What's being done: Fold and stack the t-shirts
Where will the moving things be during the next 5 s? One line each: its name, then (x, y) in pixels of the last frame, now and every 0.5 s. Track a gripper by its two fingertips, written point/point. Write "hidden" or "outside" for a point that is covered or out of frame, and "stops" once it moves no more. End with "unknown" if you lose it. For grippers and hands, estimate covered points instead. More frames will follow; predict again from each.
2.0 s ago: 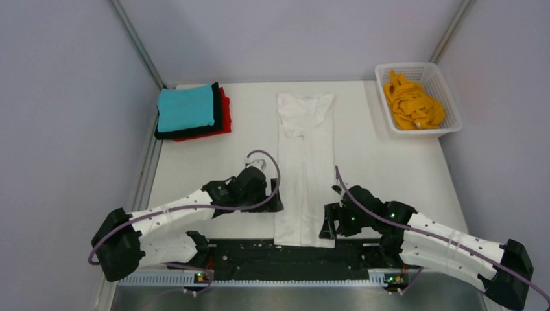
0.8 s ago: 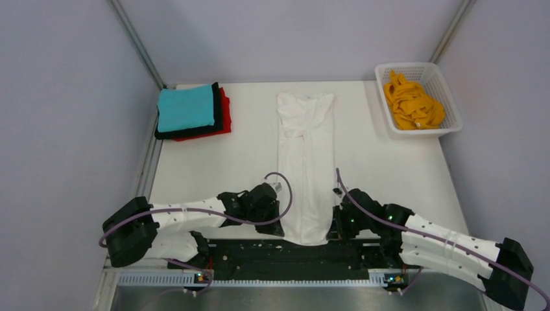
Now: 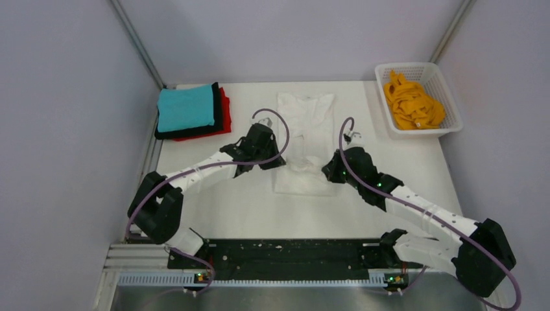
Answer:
white t-shirt: (305, 144) (305, 139) (305, 138) (305, 138) (305, 138) (305, 138) (312, 152) (305, 176) (308, 160) (307, 155) (307, 150)
robot's left gripper: (284, 163)/(284, 163) (281, 147)/(281, 147) (278, 148)/(285, 146) (265, 157)/(285, 150) (272, 181)/(286, 177) (283, 181)/(283, 181) (282, 195)/(282, 195) (271, 221)/(271, 221) (272, 179)/(272, 179) (280, 139)/(280, 139) (285, 123)/(285, 123)
robot's right gripper: (323, 168)/(324, 168) (325, 150)/(325, 150) (323, 145)/(327, 146) (318, 148)/(337, 152) (325, 176)/(341, 181) (328, 181)/(333, 183) (327, 202)/(328, 203) (326, 225)/(327, 226) (325, 192)/(326, 192) (341, 157)/(341, 157) (341, 137)/(342, 137)

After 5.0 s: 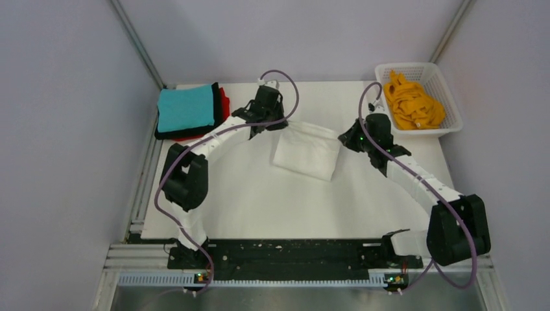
white t-shirt: (307, 150) (307, 150) (308, 148) (308, 148) (313, 149) (276, 131) (237, 113) (214, 102) (202, 86) (198, 92) (195, 98)
robot's left gripper: (285, 123)/(285, 123) (282, 126)/(287, 124) (271, 129)/(291, 125) (276, 140)/(294, 139) (295, 141)/(295, 141) (268, 131)/(269, 131) (223, 100)/(224, 101) (200, 87)/(201, 88) (192, 73)/(193, 73) (183, 75)/(184, 75) (187, 88)/(188, 88)
robot's right gripper: (341, 137)/(342, 137) (337, 135)/(339, 136) (328, 132)/(346, 140) (338, 143)/(357, 149) (349, 151)/(371, 157) (354, 150)/(377, 156) (355, 152)/(378, 158) (355, 153)/(379, 159) (356, 153)/(379, 160) stops

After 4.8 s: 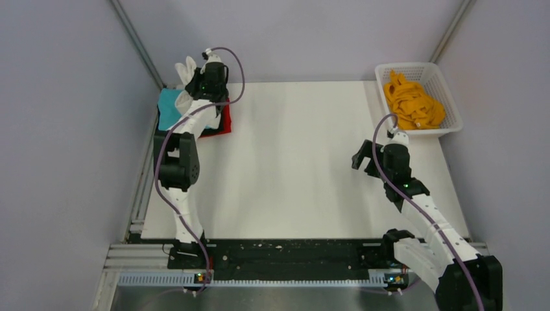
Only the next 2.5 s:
white t-shirt: (197, 97) (191, 99) (186, 103) stops
robot's left gripper: (187, 89)/(189, 89) (184, 89)/(185, 89) (169, 98)/(188, 95) (186, 92)/(209, 81) (232, 162)/(254, 159) unknown

